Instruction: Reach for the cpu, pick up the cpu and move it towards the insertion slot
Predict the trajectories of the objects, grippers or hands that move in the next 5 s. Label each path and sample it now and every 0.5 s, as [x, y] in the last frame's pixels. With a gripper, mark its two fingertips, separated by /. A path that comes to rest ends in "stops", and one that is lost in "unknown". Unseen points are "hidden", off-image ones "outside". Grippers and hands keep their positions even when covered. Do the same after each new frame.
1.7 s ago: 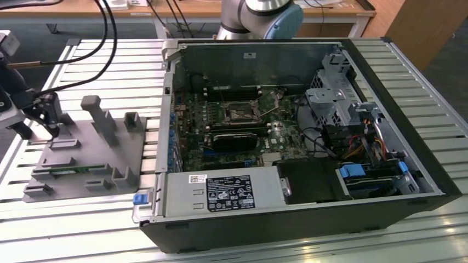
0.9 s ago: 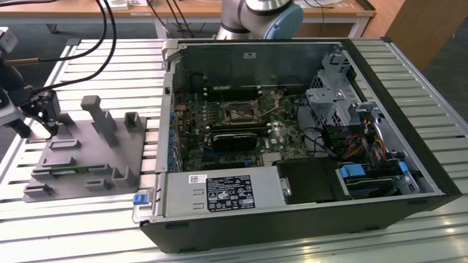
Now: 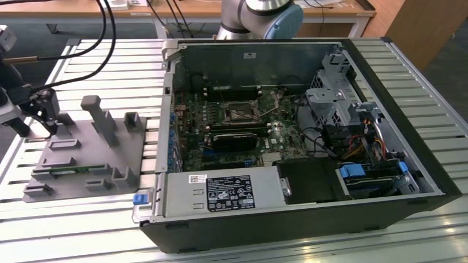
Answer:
square silver CPU: [38, 130] [38, 130] [37, 129] [36, 127] [35, 126] [35, 125] [34, 124] [33, 124] [32, 123] [30, 120] [25, 116]
black two-finger gripper: [25, 135]/[53, 132] [25, 135]/[53, 132] [24, 134]/[53, 131] [23, 132]/[51, 129] [22, 131]/[51, 128] [21, 130]/[50, 127] [20, 129]/[50, 126] [19, 128]/[49, 125] [18, 127]/[48, 124] [16, 124]/[46, 122] [11, 119]/[42, 117]

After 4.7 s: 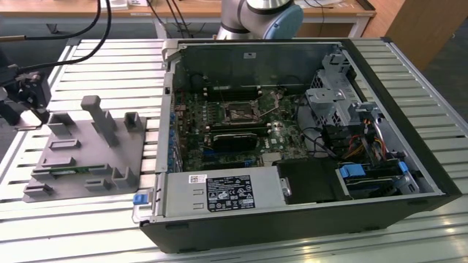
square silver CPU: [29, 119] [23, 114] [18, 108] [11, 101] [5, 93] hidden hidden hidden hidden hidden hidden
black two-finger gripper: [15, 123]/[45, 121] [9, 117]/[40, 115] [4, 111]/[35, 108] [0, 104]/[29, 101] [0, 97]/[22, 93] [0, 89]/[16, 85] [0, 82]/[10, 78] [0, 77]/[5, 73] outside outside outside

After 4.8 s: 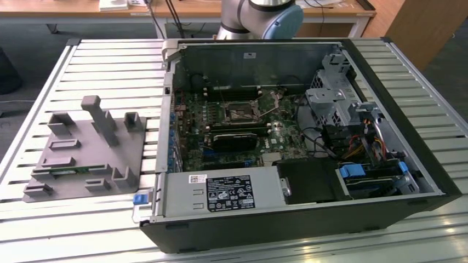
square silver CPU: hidden hidden hidden [4, 49] [17, 49] [34, 48] [53, 48] [70, 48] [81, 46] [91, 45] [104, 44]
black two-finger gripper: outside outside outside [0, 51]/[23, 49] [3, 51]/[37, 49] [16, 51]/[54, 49] [34, 51]/[72, 49] [52, 50]/[89, 49] [63, 49]/[100, 48] [73, 48]/[109, 46] [87, 47]/[122, 46]

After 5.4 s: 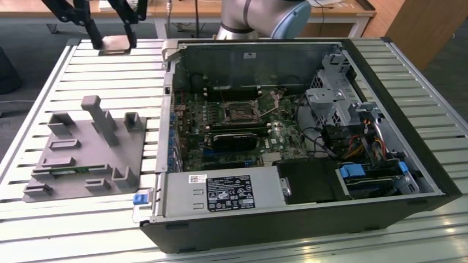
square silver CPU: [116, 44] [129, 44] [142, 43] [152, 43] [161, 42] [169, 41] [178, 39] [188, 38] [199, 38] [209, 37] [220, 37]
black two-finger gripper: [98, 47]/[133, 46] [112, 47]/[147, 46] [125, 47]/[160, 45] [135, 46]/[170, 45] [145, 45]/[179, 44] [153, 44]/[187, 43] [163, 42]/[195, 41] [173, 42]/[205, 41] [184, 41]/[215, 41] [195, 41]/[225, 40] [205, 41]/[235, 40]

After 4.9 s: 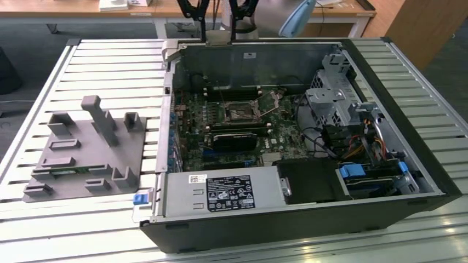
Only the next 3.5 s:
square silver CPU: [218, 37] [227, 37] [236, 38] [245, 38] [252, 38] stops
black two-finger gripper: [203, 41]/[233, 40] [213, 41]/[242, 40] [222, 41]/[251, 41] [231, 41]/[259, 41] [238, 41]/[266, 41] stops

